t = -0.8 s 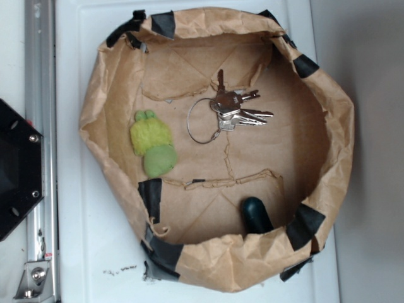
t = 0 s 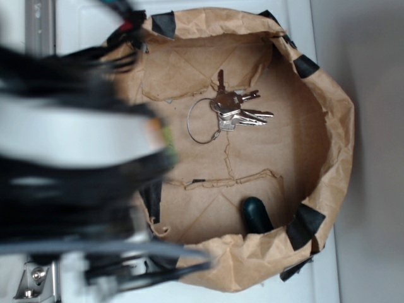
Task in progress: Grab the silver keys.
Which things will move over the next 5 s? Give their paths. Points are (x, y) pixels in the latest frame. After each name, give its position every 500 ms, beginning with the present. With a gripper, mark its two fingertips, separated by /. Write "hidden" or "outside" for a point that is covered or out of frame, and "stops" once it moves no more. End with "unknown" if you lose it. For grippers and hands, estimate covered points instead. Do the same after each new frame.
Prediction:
robot's right gripper: (110, 137)/(126, 225) (171, 105)/(209, 166) (162, 111)/(197, 173) (189, 115)/(222, 172) (194, 109)/(234, 152) (195, 97)/(237, 134) (176, 85)/(218, 121) (168, 79)/(205, 116) (173, 96)/(210, 132) (181, 104)/(217, 139) (183, 109)/(219, 143)

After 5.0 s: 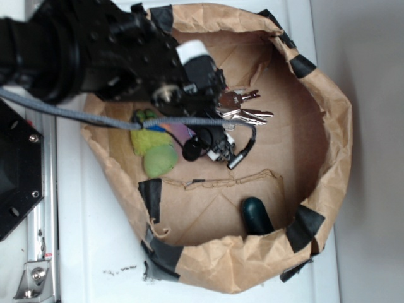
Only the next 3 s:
robot's right gripper: (183, 109)/(219, 143) (197, 119)/(218, 138) (202, 124)/(212, 133) (200, 124)/(210, 134) (208, 121)/(219, 130) (240, 83)/(254, 93) (243, 86)/(256, 96)

